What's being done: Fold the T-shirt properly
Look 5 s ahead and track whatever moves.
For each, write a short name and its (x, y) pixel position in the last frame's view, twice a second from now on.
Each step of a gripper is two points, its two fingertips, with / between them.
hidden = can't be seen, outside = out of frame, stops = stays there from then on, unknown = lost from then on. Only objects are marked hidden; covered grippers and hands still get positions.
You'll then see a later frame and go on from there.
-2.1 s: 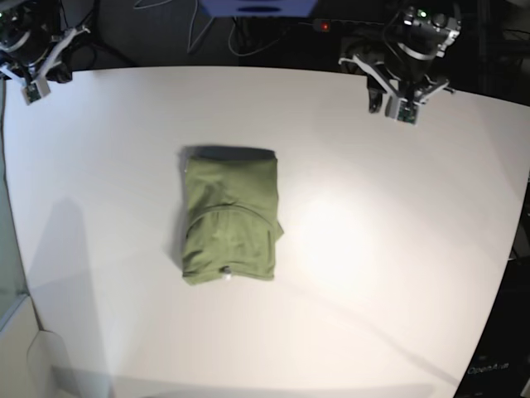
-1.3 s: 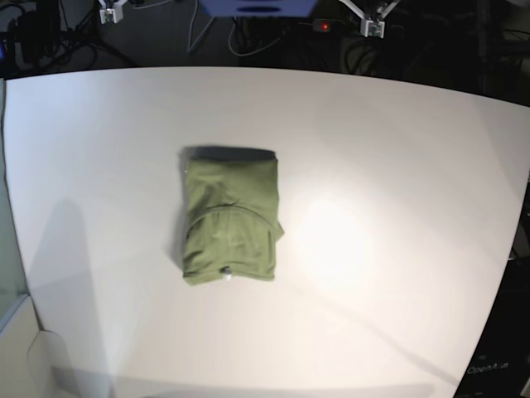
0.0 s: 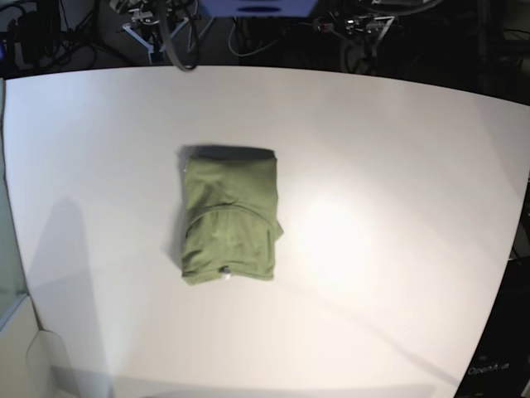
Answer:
robot's left gripper: (359, 36)/(351, 37) (359, 38)/(350, 38) (356, 36)/(347, 37) (346, 36)/(337, 36) stops
robot's right gripper: (162, 41)/(161, 41) (173, 34)/(172, 34) (178, 33)/(178, 33) stops

